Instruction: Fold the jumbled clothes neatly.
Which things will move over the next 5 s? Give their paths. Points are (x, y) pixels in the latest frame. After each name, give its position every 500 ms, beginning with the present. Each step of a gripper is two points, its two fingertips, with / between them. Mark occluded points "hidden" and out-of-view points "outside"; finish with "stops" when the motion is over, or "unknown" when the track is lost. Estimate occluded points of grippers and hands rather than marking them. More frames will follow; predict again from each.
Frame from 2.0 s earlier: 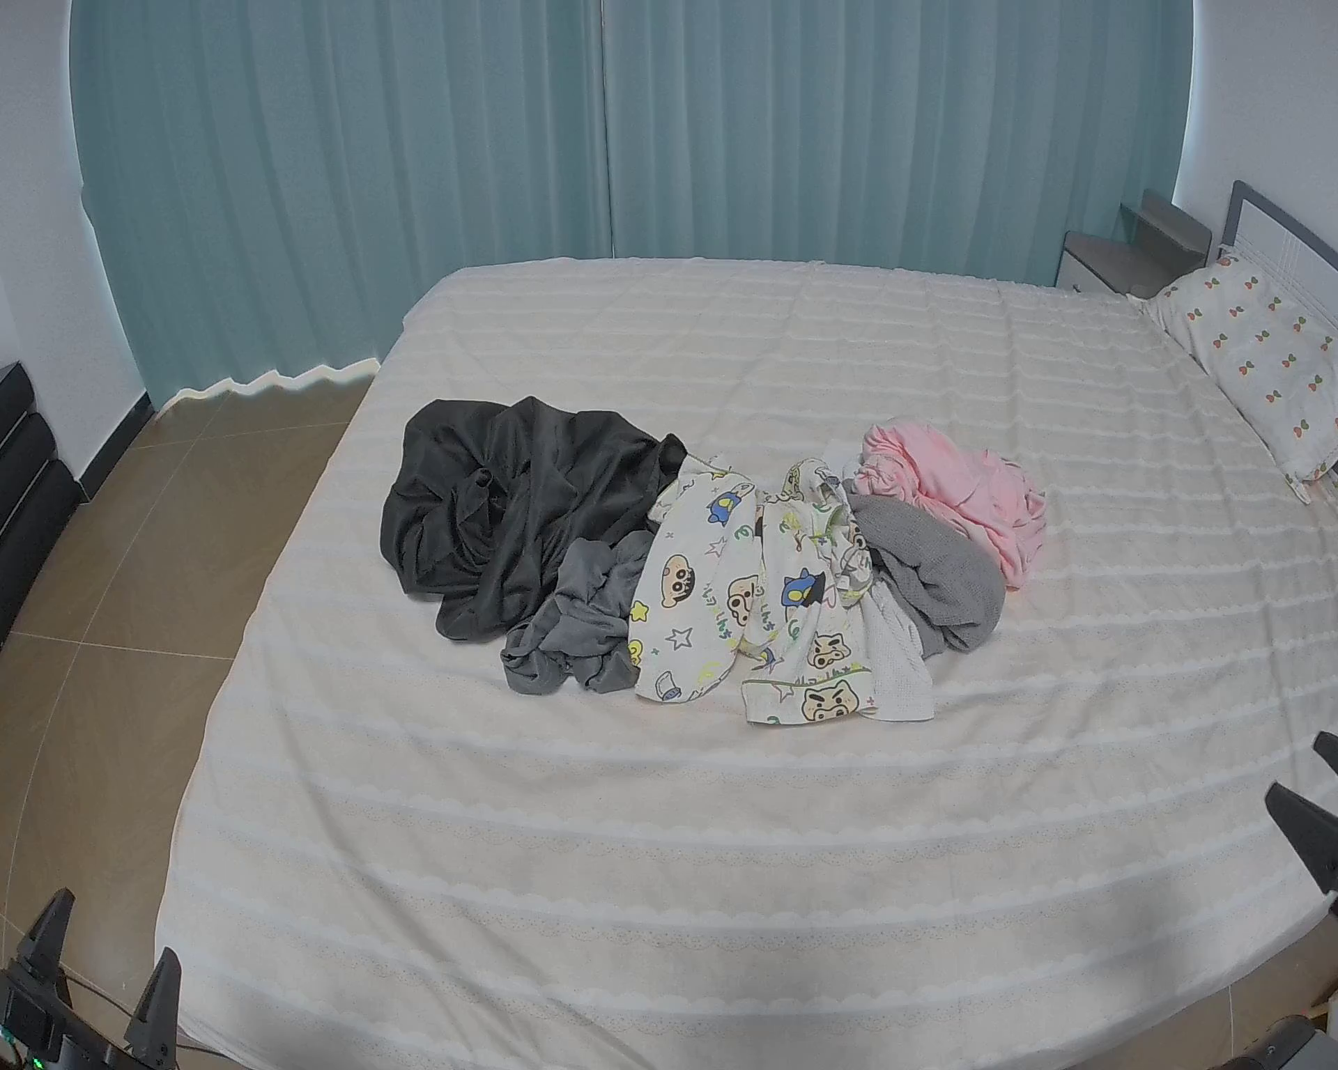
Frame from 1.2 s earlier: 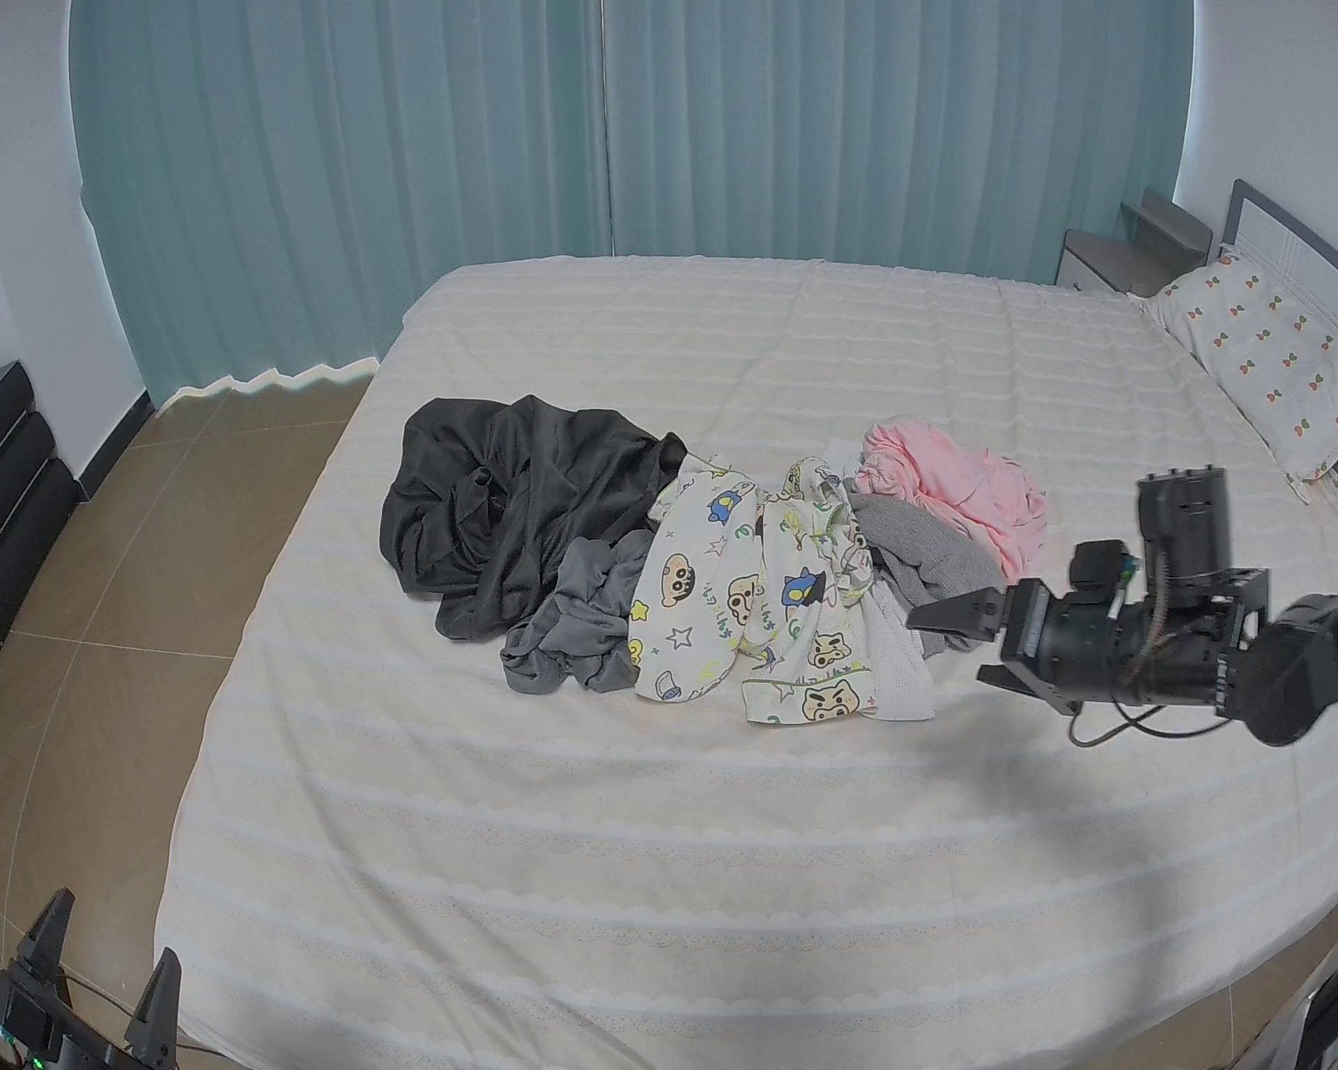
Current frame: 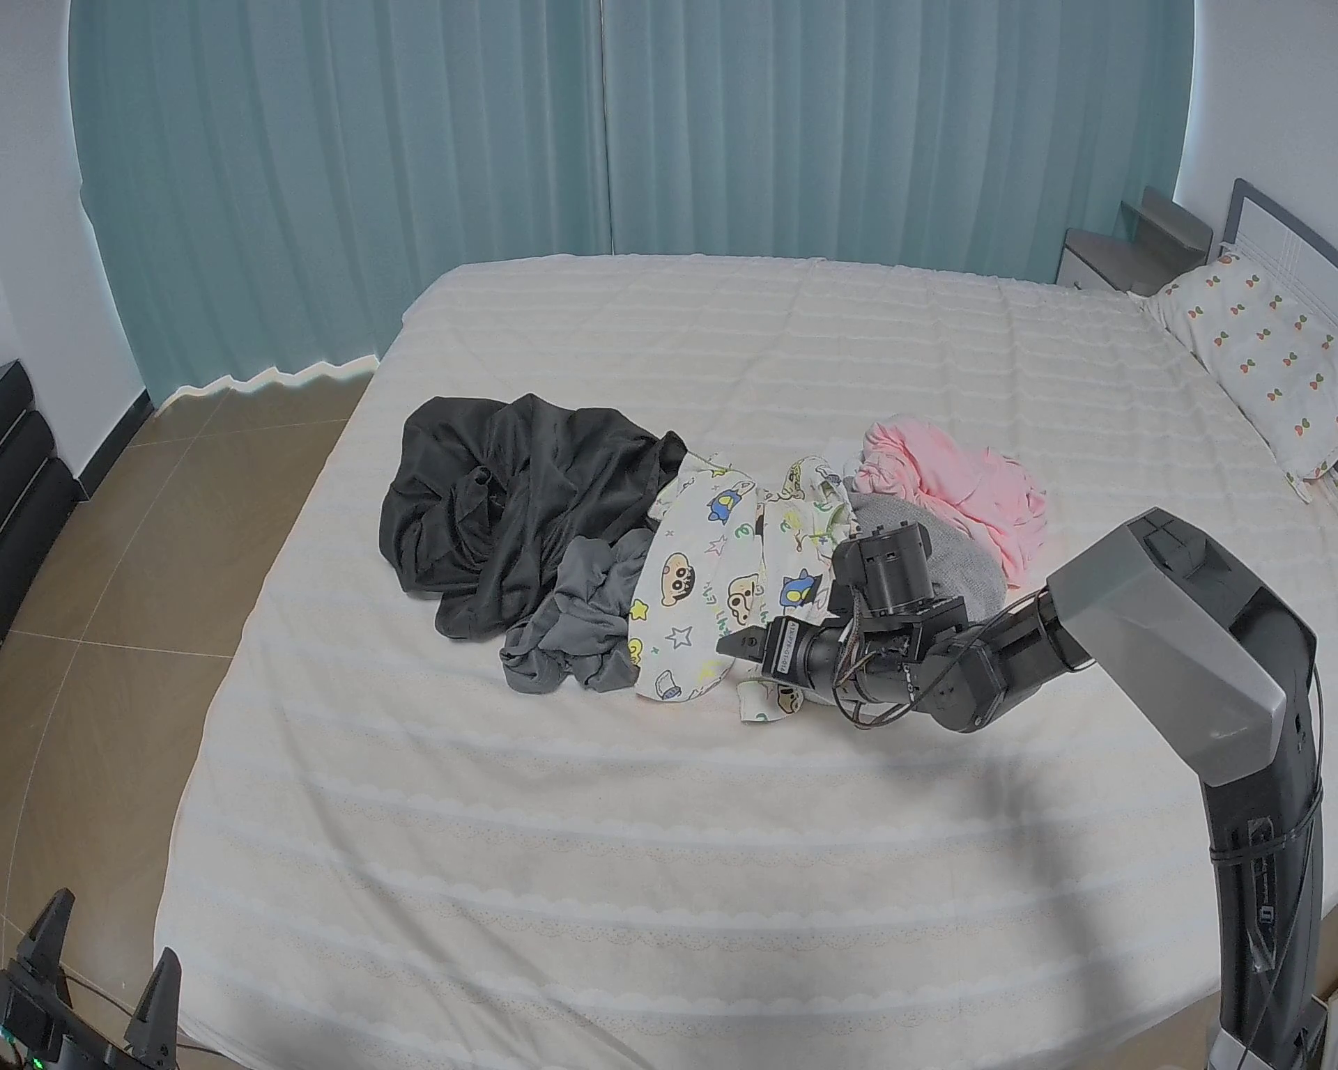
white cartoon-print shirt: (753, 591) (753, 591) (753, 591) (753, 591) (752, 591) (748, 591) (757, 600) (767, 614) stops
robot's right gripper: (727, 651)/(807, 677) (787, 666)/(869, 692) (780, 602)/(863, 634) (758, 637)/(839, 662) (747, 666)/(803, 676) (790, 692)/(795, 693) (842, 724)/(848, 724) (797, 720)/(883, 734) (801, 736)/(892, 736) (788, 768)/(882, 762) (823, 780)/(831, 779)

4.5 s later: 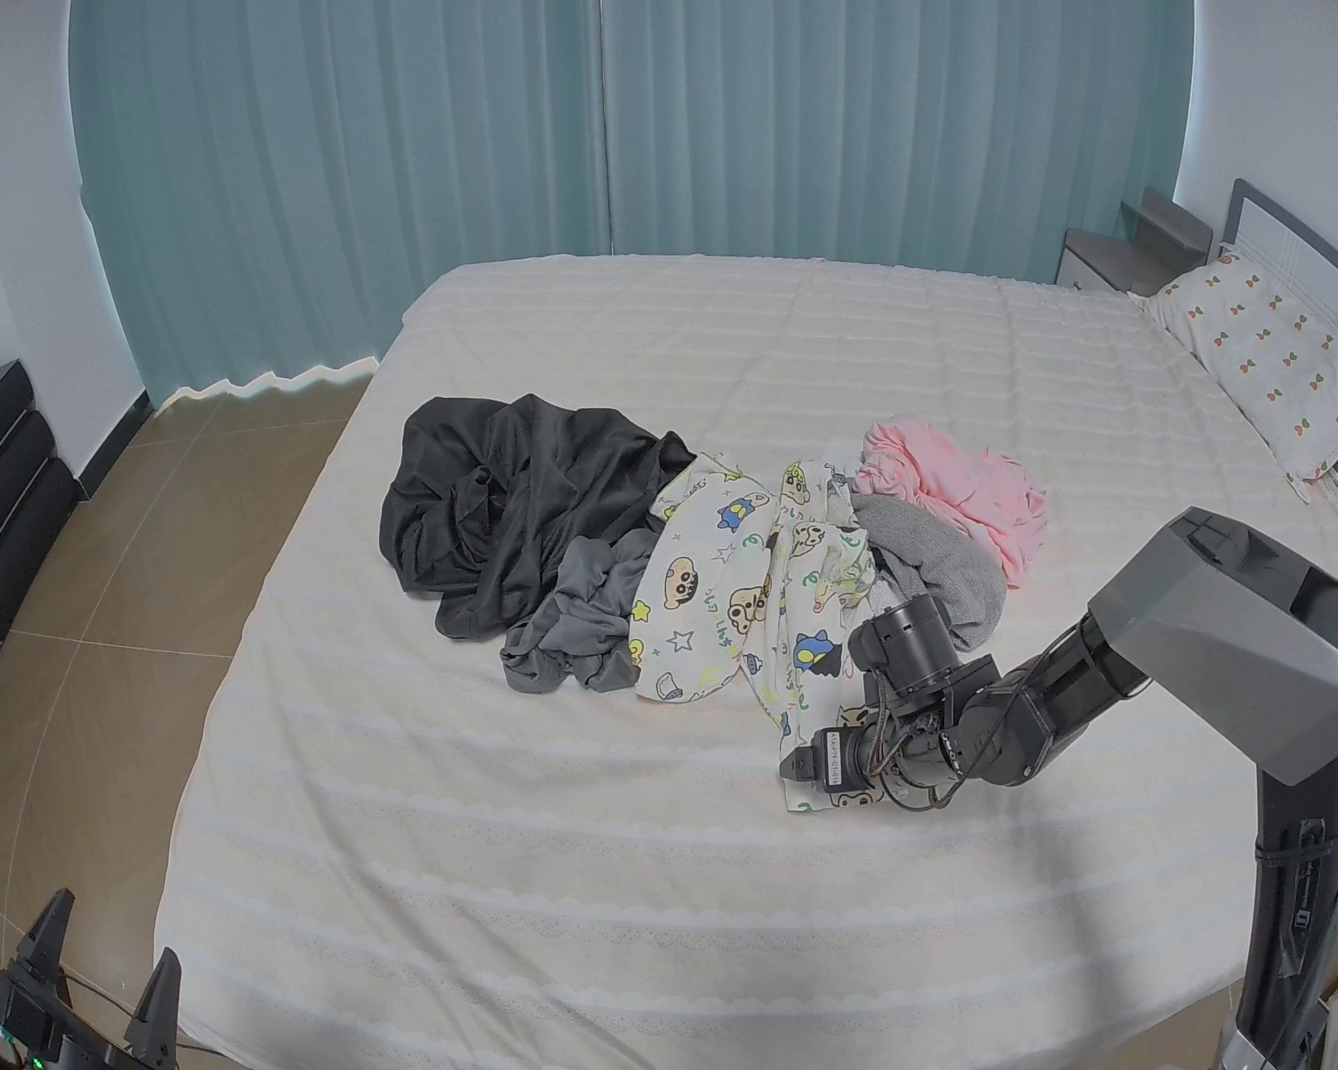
white cartoon-print shirt: (767, 614) (765, 610) (762, 606) (779, 595) (848, 602) (886, 606) (898, 593) (894, 603) (905, 606) (928, 593) (949, 588)
robot's left gripper: (71, 893)/(167, 949) (71, 893)/(167, 949) (71, 893)/(167, 949) (69, 892)/(166, 948) (24, 844)/(102, 904) (121, 712)/(188, 809) (463, 644)/(591, 735) (616, 655)/(779, 714) (658, 600)/(822, 632) (595, 655)/(741, 681) (607, 737)/(744, 771)
robot's right gripper: (788, 768)/(882, 762) (823, 780)/(831, 779) (827, 762)/(833, 762) (902, 662)/(907, 663) (990, 491)/(994, 493) (1007, 339)/(1009, 345) (1012, 278)/(1012, 285) (1010, 289)/(1009, 296) (1016, 289)/(1016, 296) (1058, 264)/(1056, 272) (1105, 208)/(1102, 217)

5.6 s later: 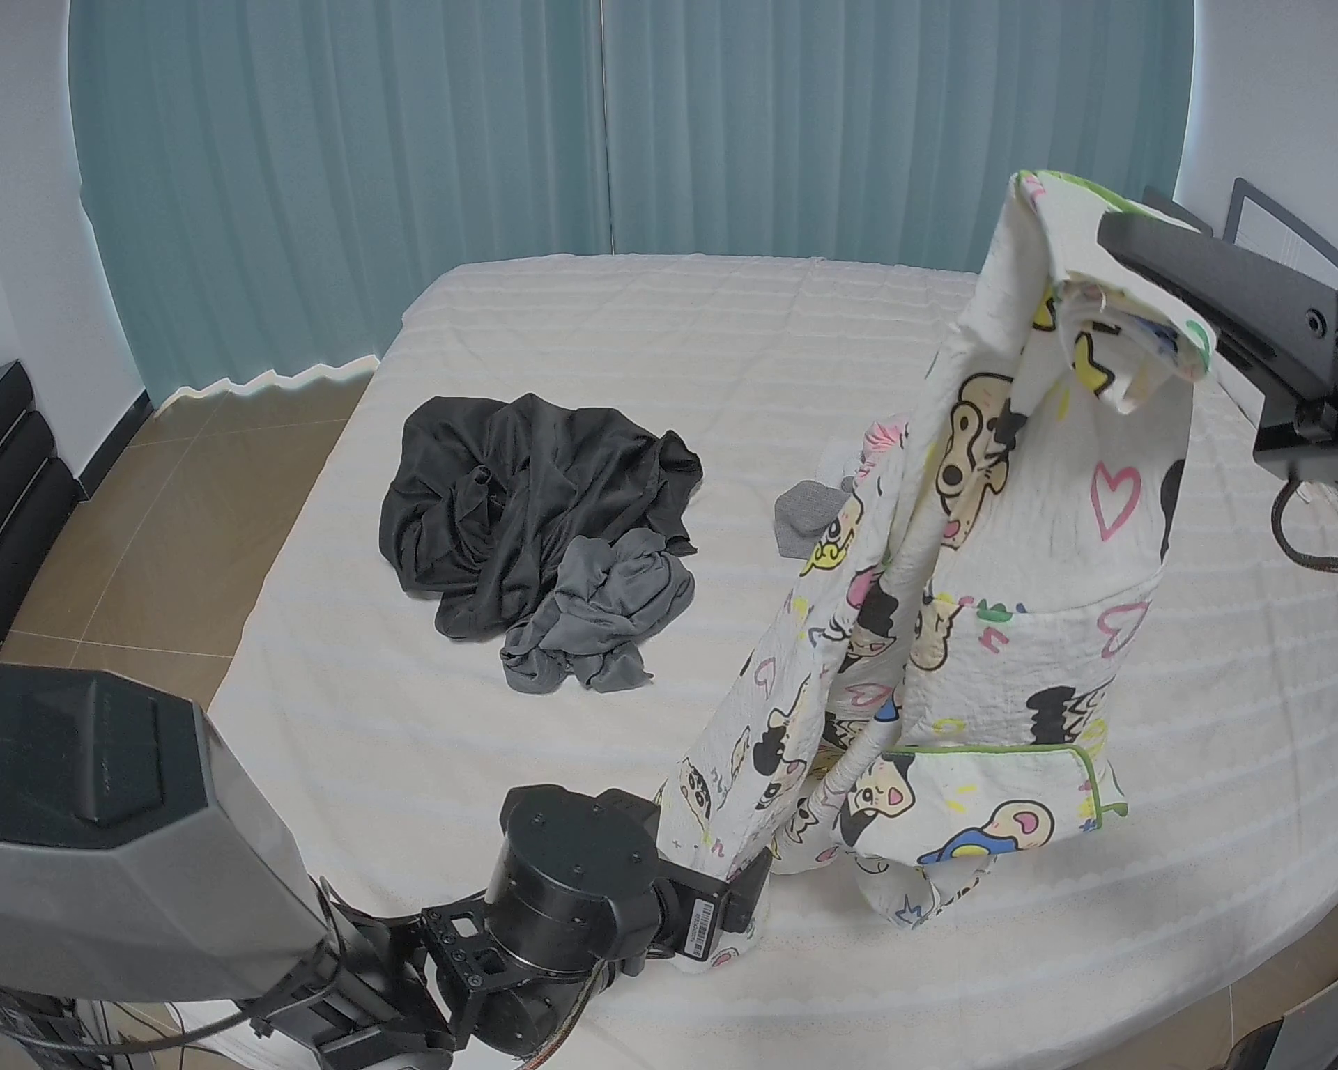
white cartoon-print shirt: (955, 598) (974, 633) (888, 663) (746, 513) (742, 477) (742, 488) (738, 502) (724, 521) (735, 515) stops
robot's left gripper: (633, 807)/(759, 849) (645, 845)/(651, 847) (425, 566)/(431, 567) (291, 257)/(297, 255) (213, 266)/(219, 264) (216, 313)/(221, 311) (215, 317)/(220, 316) (218, 314)/(223, 312) (226, 303)/(232, 302) (223, 291)/(229, 289) (223, 290)/(229, 288)
robot's right gripper: (1106, 220)/(1103, 229) (1134, 272)/(1132, 279) (1158, 388)/(1158, 392) (1213, 214)/(1213, 220) (1258, 223)/(1256, 229) (1246, 251)/(1244, 257) (1252, 241)/(1249, 247) (1252, 234)/(1250, 240) (1244, 232)/(1242, 238) (1240, 216)/(1238, 222) (1236, 211)/(1234, 217)

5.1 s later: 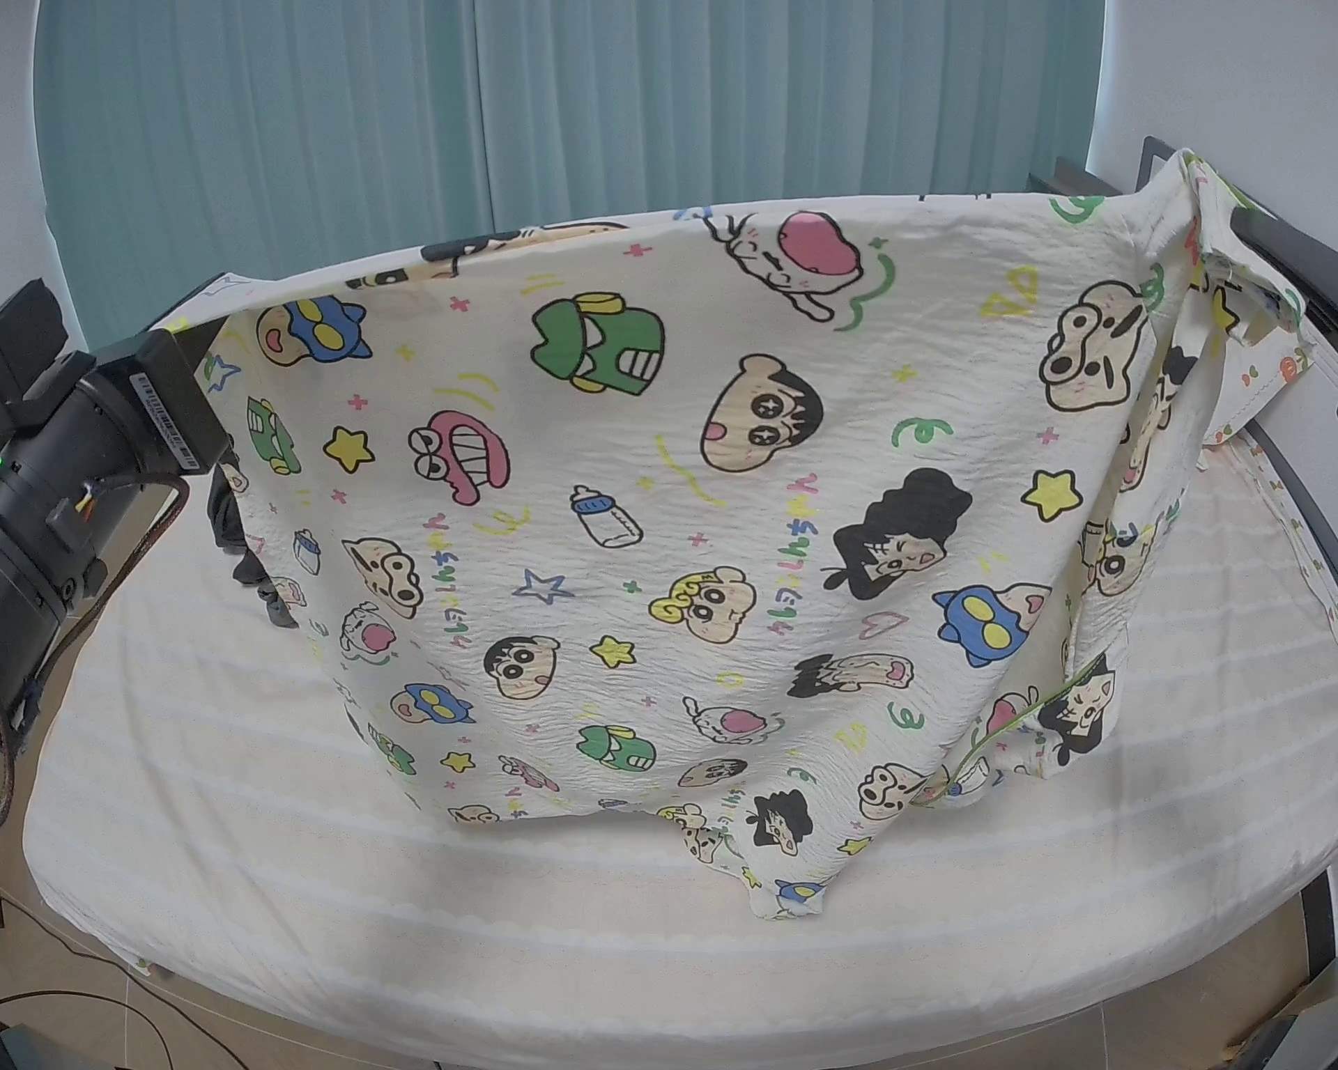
white cartoon-print shirt: (736, 514) (736, 511) (738, 515) (745, 521) (755, 527) (759, 542) (748, 517) (735, 418) (735, 344) (763, 477) (753, 626)
robot's left gripper: (223, 289)/(229, 287) (225, 285)/(230, 283) (227, 288)/(233, 286) (233, 296)/(238, 295) (255, 309)/(261, 308) (291, 328)/(297, 326) (316, 322)/(322, 321) (323, 164)/(328, 162) (387, 168)/(392, 165) (429, 417)/(434, 416) (397, 638)/(402, 639)
robot's right gripper: (1236, 210)/(1234, 216) (1236, 210)/(1234, 217) (1236, 210)/(1234, 216) (1236, 210)/(1234, 217) (1227, 212)/(1226, 218) (1198, 210)/(1198, 216) (1172, 181)/(1172, 188) (1115, 65)/(1117, 71) (1090, 83)/(1093, 87) (1098, 362)/(1100, 364) (1131, 638)/(1132, 639)

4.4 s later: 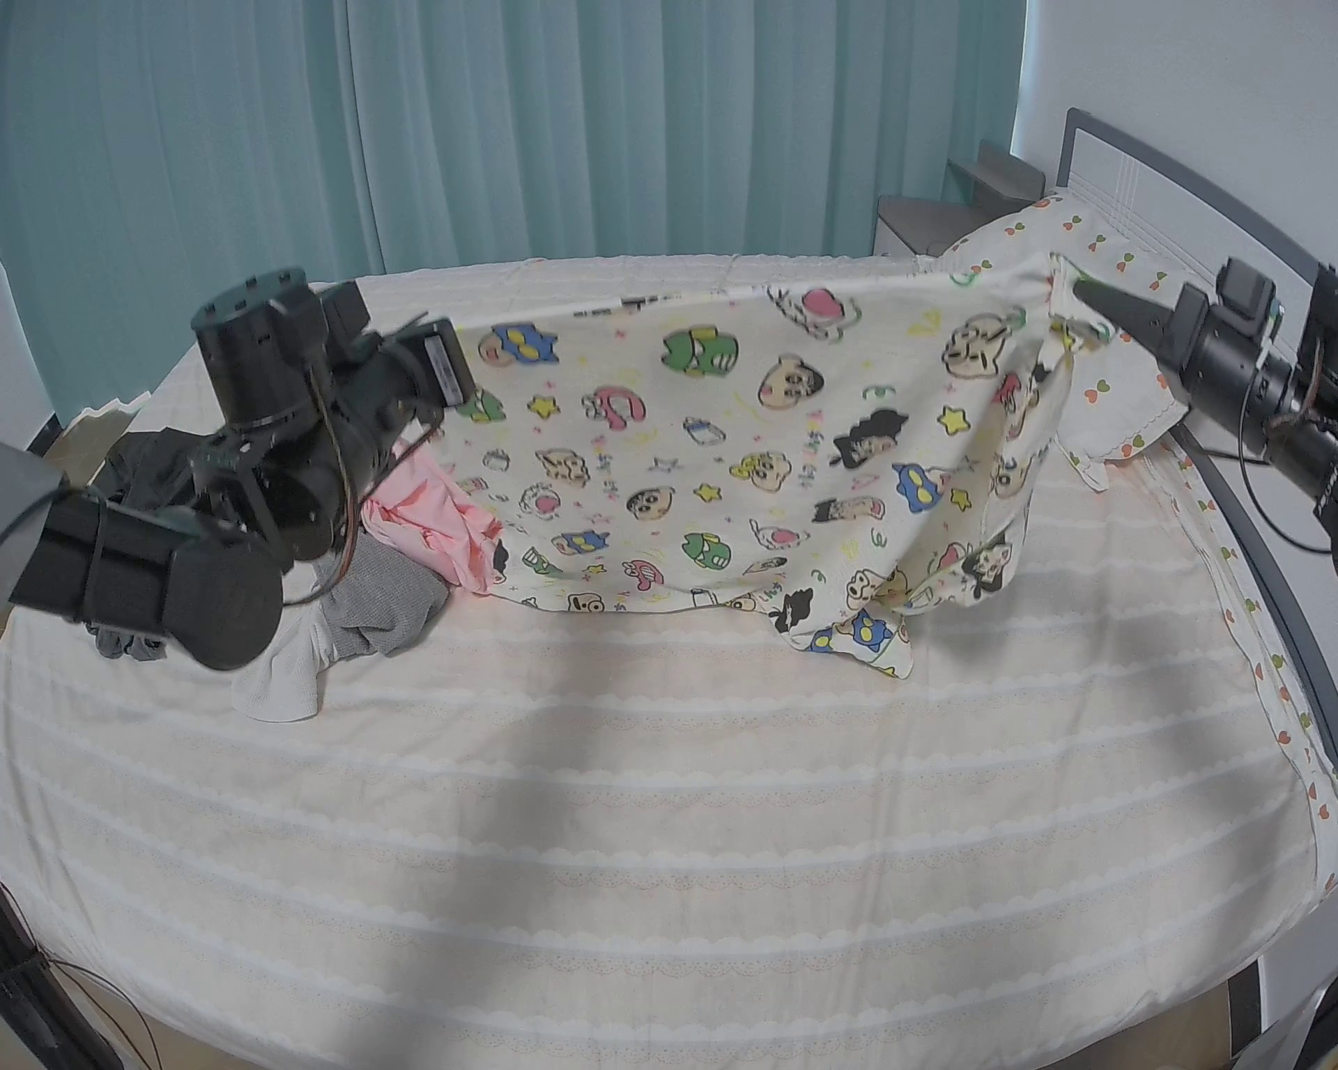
white cartoon-print shirt: (765, 447) (755, 596) (741, 712) (722, 778) (709, 832) (711, 848) stops
robot's left gripper: (424, 361)/(428, 360) (407, 587)/(412, 587) (402, 844)/(407, 846) (420, 956)/(424, 958) (415, 1026)/(420, 1028) (362, 993)/(473, 1037) (329, 812)/(433, 801) (463, 738)/(544, 678) (494, 730)/(572, 684) (519, 701)/(594, 656) (524, 711)/(598, 668)
robot's right gripper: (1089, 316)/(1091, 318) (1130, 581)/(1131, 582) (1091, 852)/(1092, 850) (1038, 995)/(1040, 992) (1012, 1061)/(1014, 1059) outside/(1029, 1053) (1052, 964)/(1081, 924) (1105, 892)/(1125, 846) (1128, 889)/(1145, 832) (1128, 894)/(1145, 835) (1124, 905)/(1141, 843)

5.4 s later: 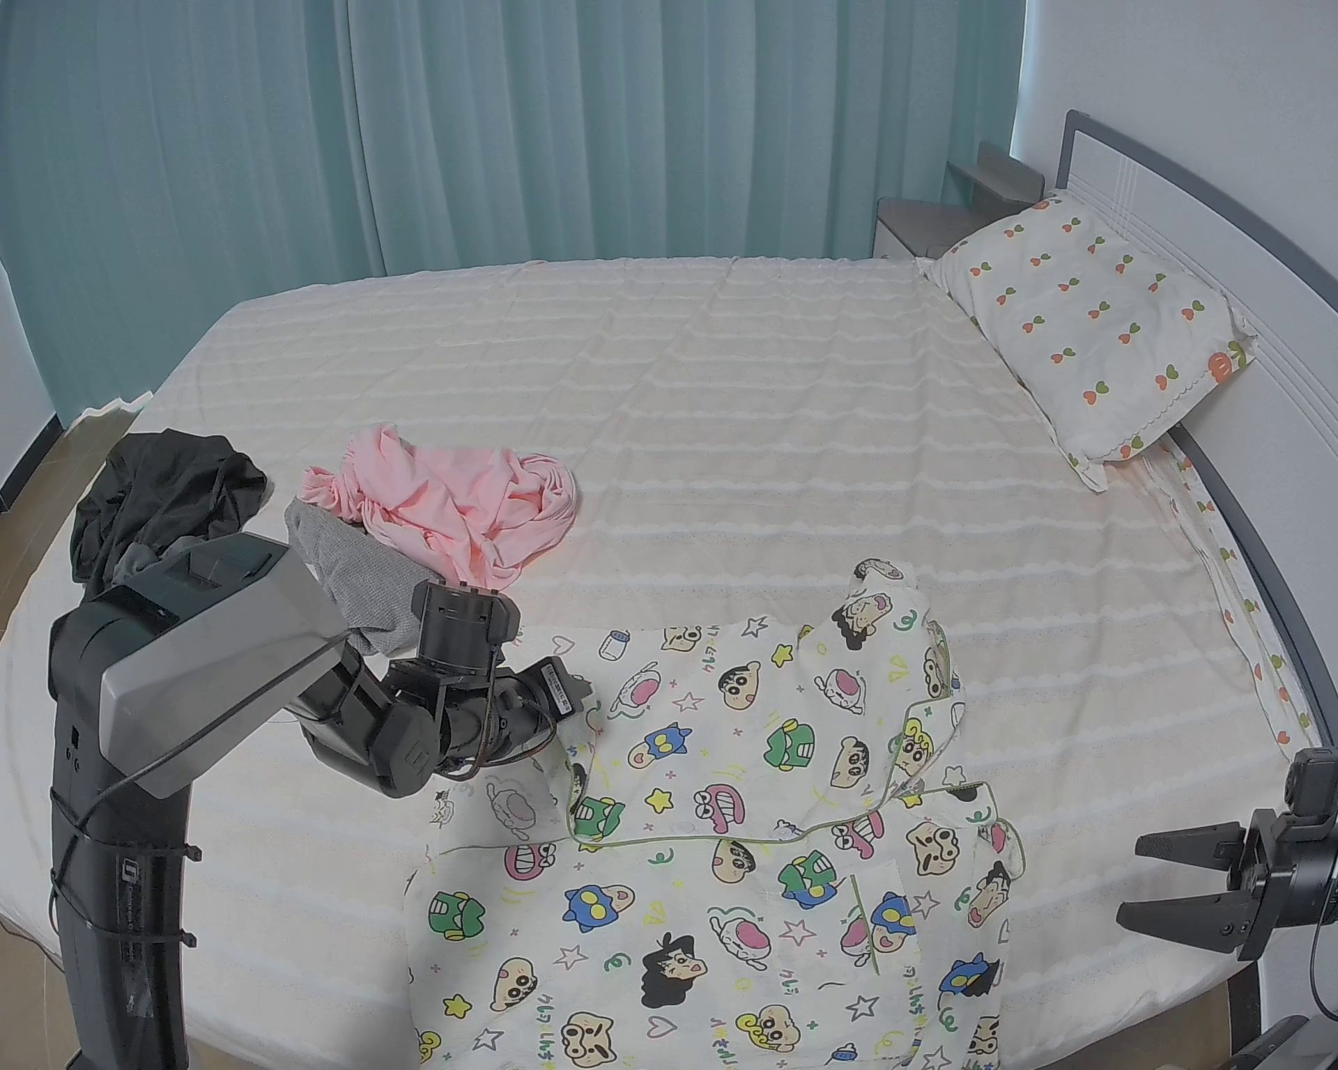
robot's left gripper: (553, 708)/(576, 696) (503, 723)/(507, 721) (446, 767)/(450, 766) (416, 819)/(420, 818) (387, 826)/(391, 824) (357, 810)/(430, 770) (307, 726)/(367, 662) (252, 725)/(299, 649) (239, 740)/(286, 663) stops
robot's right gripper: (1122, 908)/(1139, 846) (1121, 909)/(1139, 848) (1121, 912)/(1139, 850) (1117, 917)/(1136, 856) (1112, 901)/(1133, 852) (1091, 820)/(1115, 813) (1011, 754)/(1045, 764) (919, 804)/(962, 798) (870, 884)/(919, 856) (855, 904)/(908, 872) (910, 815)/(960, 806)

